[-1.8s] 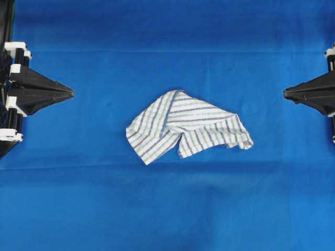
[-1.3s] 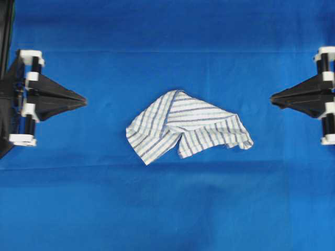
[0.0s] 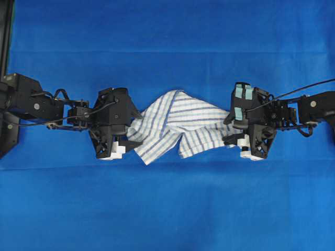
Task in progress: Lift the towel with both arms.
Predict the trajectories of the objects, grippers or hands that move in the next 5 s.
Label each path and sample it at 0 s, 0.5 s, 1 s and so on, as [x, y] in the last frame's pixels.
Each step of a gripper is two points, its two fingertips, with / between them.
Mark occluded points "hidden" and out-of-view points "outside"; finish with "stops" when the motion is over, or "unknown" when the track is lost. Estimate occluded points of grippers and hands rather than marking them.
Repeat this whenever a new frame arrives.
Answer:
white towel with blue stripes: [183, 126] [183, 126] [182, 125] [178, 96] [178, 75] [173, 76] [176, 96] [178, 106] stops
robot's left gripper: [145, 115]/[144, 147] [143, 130]/[143, 134] [140, 123]/[140, 127] [122, 93]/[122, 97] [109, 70]/[109, 74] [109, 65]/[109, 76] [110, 44]/[109, 96] [134, 82]/[132, 126] [141, 105]/[139, 142] [146, 123]/[143, 156] [142, 137]/[141, 143]
robot's right gripper: [224, 145]/[226, 117] [224, 137]/[225, 126] [224, 129]/[225, 117] [227, 87]/[229, 72] [236, 56]/[239, 38] [235, 56]/[238, 34] [233, 68]/[240, 21] [216, 112]/[218, 72] [204, 131]/[207, 99] [198, 141]/[200, 111] [198, 130]/[199, 121]

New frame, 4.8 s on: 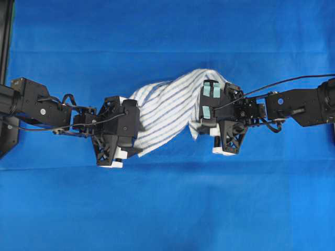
white towel with blue stripes: [177, 107] [177, 107] [176, 108] [175, 79] [175, 58] [173, 74] [169, 97] stops
robot's left gripper: [145, 129]/[143, 150] [140, 136]/[140, 140] [137, 112]/[136, 117] [114, 59]/[114, 66] [102, 43]/[102, 51] [102, 22]/[102, 71] [102, 22]/[102, 81] [130, 72]/[128, 117] [141, 92]/[140, 130] [149, 104]/[149, 138] [147, 113]/[147, 128]
robot's right gripper: [198, 134]/[199, 117] [198, 129]/[199, 119] [204, 109]/[205, 97] [226, 51]/[229, 35] [242, 30]/[245, 13] [238, 49]/outside [237, 50]/outside [221, 99]/[227, 59] [205, 123]/[208, 89] [196, 131]/[199, 101] [196, 120]/[198, 104]

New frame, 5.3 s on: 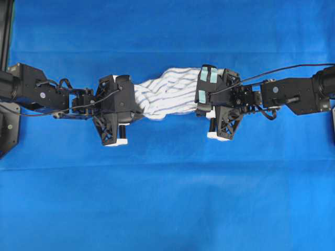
white towel with blue stripes: [167, 96] [164, 94] [163, 79] [164, 66] [165, 71] [165, 109] [165, 109] [165, 109] [165, 109] [165, 109] [167, 94]
robot's left gripper: [143, 117]/[143, 120] [140, 101]/[140, 104] [121, 70]/[121, 74] [110, 48]/[110, 53] [109, 37]/[109, 68] [114, 38]/[112, 92] [131, 75]/[130, 117] [134, 95]/[134, 130] [135, 107]/[134, 132] [133, 118]/[133, 121] [136, 108]/[136, 111]
robot's right gripper: [197, 117]/[198, 108] [205, 95]/[207, 84] [229, 54]/[232, 40] [241, 29]/[244, 12] [237, 46]/outside [231, 59]/[240, 9] [210, 105]/[214, 66] [209, 131]/[212, 99] [208, 134]/[211, 107] [209, 125]/[210, 116] [210, 110]/[211, 99]

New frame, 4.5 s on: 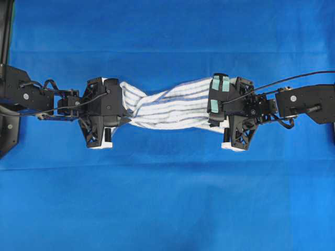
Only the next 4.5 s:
white towel with blue stripes: [165, 109] [167, 93] [169, 78] [170, 60] [174, 56] [177, 80] [175, 99] stops
robot's left gripper: [133, 118]/[133, 121] [136, 106]/[136, 110] [134, 75]/[134, 79] [122, 32]/[122, 38] [124, 29]/[124, 37] [123, 10]/[122, 72] [129, 37]/[130, 90] [140, 66]/[140, 109] [144, 85]/[144, 121] [143, 93]/[143, 127]
robot's right gripper: [209, 125]/[210, 116] [210, 108]/[212, 97] [226, 66]/[229, 53] [246, 22]/[249, 4] [250, 18]/outside [247, 38]/outside [227, 76]/[234, 25] [222, 98]/[226, 58] [211, 116]/[215, 83] [207, 122]/[212, 92]

